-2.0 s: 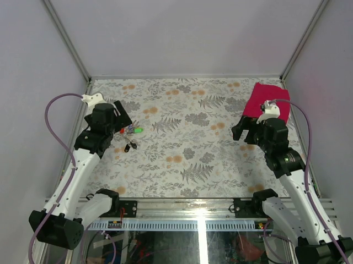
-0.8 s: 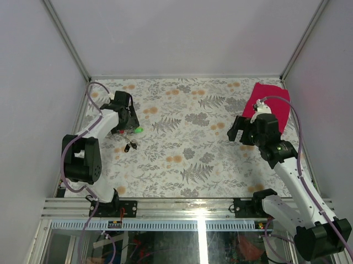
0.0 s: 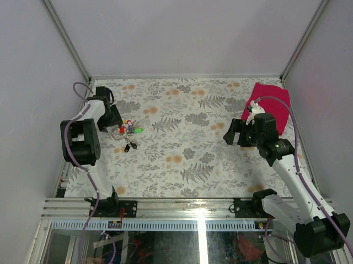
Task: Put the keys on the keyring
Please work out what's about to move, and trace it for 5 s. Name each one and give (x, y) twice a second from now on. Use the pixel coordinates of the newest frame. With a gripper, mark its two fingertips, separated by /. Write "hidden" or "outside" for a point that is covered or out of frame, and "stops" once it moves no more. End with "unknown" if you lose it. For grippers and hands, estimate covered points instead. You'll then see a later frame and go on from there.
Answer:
keyring with colored tagged keys: (127, 134) (127, 134) (136, 135) (159, 144) (180, 155) (181, 155) (181, 155) (181, 155) (181, 155) (181, 155) (184, 157)
robot's left gripper: (107, 131)/(118, 126) (110, 132)/(117, 128) (121, 131)/(124, 130) (146, 140)/(147, 140) (169, 146)/(172, 147) (161, 127)/(178, 125) (160, 99)/(178, 90) (164, 105)/(182, 94) (154, 121)/(172, 113) (151, 120)/(170, 113) (150, 121)/(169, 115)
robot's right gripper: (225, 137)/(241, 138) (223, 138)/(239, 139) (222, 138)/(238, 139) (222, 139)/(237, 140) (223, 138)/(239, 139) (222, 138)/(238, 139) (200, 148)/(216, 148) (181, 159)/(194, 157) (175, 161)/(185, 159) (178, 165)/(182, 164) (185, 163)/(185, 163)

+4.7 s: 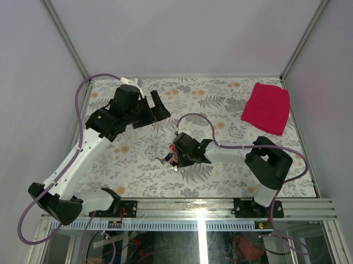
keyring with colored tagged keys: (181, 156) (186, 158) (192, 161) (197, 163) stops
robot's left gripper: (150, 120)/(169, 114) (149, 123)/(168, 117) (145, 125)/(165, 122) (144, 132)/(163, 131) (141, 132)/(161, 131) (142, 131)/(161, 129) (142, 131)/(162, 129) (143, 132)/(162, 130) (136, 132)/(156, 129) (134, 136)/(153, 131) (153, 145)/(167, 141)
robot's right gripper: (180, 164)/(182, 164) (190, 165)/(190, 165) (207, 168)/(210, 166) (196, 160)/(204, 157) (185, 157)/(193, 157) (184, 158)/(190, 158) (182, 159)/(186, 159) (181, 159)/(183, 159) (180, 159)/(182, 158) (181, 159)/(181, 159) (180, 162)/(180, 162)

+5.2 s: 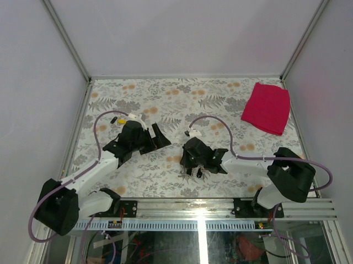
robot's left gripper: (156, 147)/(170, 142) (158, 148)/(170, 145) (160, 151)/(171, 148) (157, 149)/(168, 146) (156, 150)/(168, 148) (157, 151)/(169, 149) (162, 154)/(174, 152) (168, 159)/(177, 158) (167, 164)/(176, 164) (171, 172)/(178, 174) (174, 171)/(178, 173)
robot's right gripper: (181, 162)/(181, 162) (194, 152)/(197, 152) (191, 154)/(195, 153) (189, 154)/(192, 151) (187, 156)/(190, 152) (187, 155)/(188, 154) (190, 157)/(190, 157) (190, 156)/(190, 156) (196, 150)/(199, 149) (204, 148)/(208, 147) (205, 149)/(208, 148)

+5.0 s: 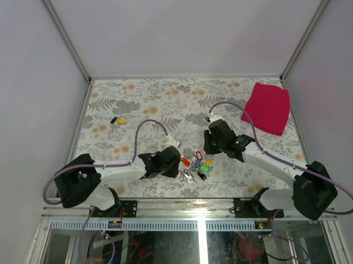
keyring with colored tagged keys: (194, 167) (194, 167) (194, 167) (188, 167) (186, 164) (189, 161) (189, 161) (189, 161) (190, 161) (190, 162) (196, 158)
robot's left gripper: (173, 171)/(178, 173) (178, 175)/(178, 175) (175, 172)/(175, 172) (177, 164)/(178, 165) (182, 160)/(182, 160) (187, 154)/(187, 154) (188, 155)/(188, 155) (189, 156)/(189, 157) (189, 157)/(190, 157) (189, 154)/(190, 158) (183, 148)/(186, 155)
robot's right gripper: (205, 149)/(208, 148) (205, 149)/(208, 148) (204, 147)/(206, 147) (206, 143)/(207, 143) (202, 149)/(208, 147) (192, 151)/(199, 152) (191, 151)/(195, 152) (189, 153)/(191, 153) (189, 154)/(190, 154) (190, 154)/(190, 154) (194, 148)/(194, 148)

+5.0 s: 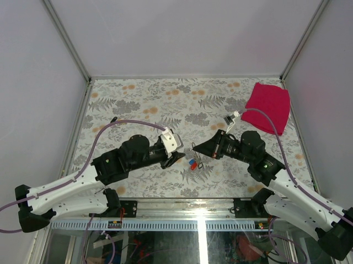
keyring with colored tagged keys: (196, 158) (197, 156) (201, 155) (202, 155) (201, 156) (199, 158) stops
robot's left gripper: (183, 148)/(186, 155) (180, 141)/(188, 149) (180, 141)/(190, 147) (179, 142)/(190, 148) (185, 143)/(193, 152) (193, 148)/(196, 154) (194, 148)/(196, 152) (195, 151)/(196, 151) (195, 151)/(195, 151) (195, 151)/(195, 151) (194, 148)/(196, 153)
robot's right gripper: (194, 148)/(194, 148) (200, 145)/(200, 145) (204, 143)/(204, 143) (206, 144)/(206, 144) (201, 146)/(201, 146) (198, 146)/(198, 146) stops

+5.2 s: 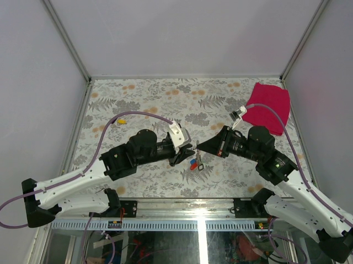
keyring with colored tagged keys: (197, 158) (197, 158) (193, 155) (195, 145) (195, 143) (194, 144) (194, 143) (197, 149) (201, 158) (206, 162) (208, 158)
robot's left gripper: (194, 148)/(196, 153) (195, 150)/(195, 150) (192, 145)/(192, 146) (193, 134)/(194, 135) (193, 133)/(194, 134) (193, 134)/(193, 134) (193, 133)/(193, 134) (190, 134)/(190, 134) (179, 135)/(188, 144) (188, 138)/(198, 152) (195, 136)/(206, 150)
robot's right gripper: (198, 146)/(198, 146) (197, 147)/(198, 147) (213, 141)/(219, 139) (214, 145)/(222, 139) (200, 148)/(206, 139) (197, 146)/(202, 139) (198, 143)/(198, 143) (200, 148)/(200, 148) (208, 151)/(208, 151) (212, 150)/(212, 150) (210, 141)/(210, 141)

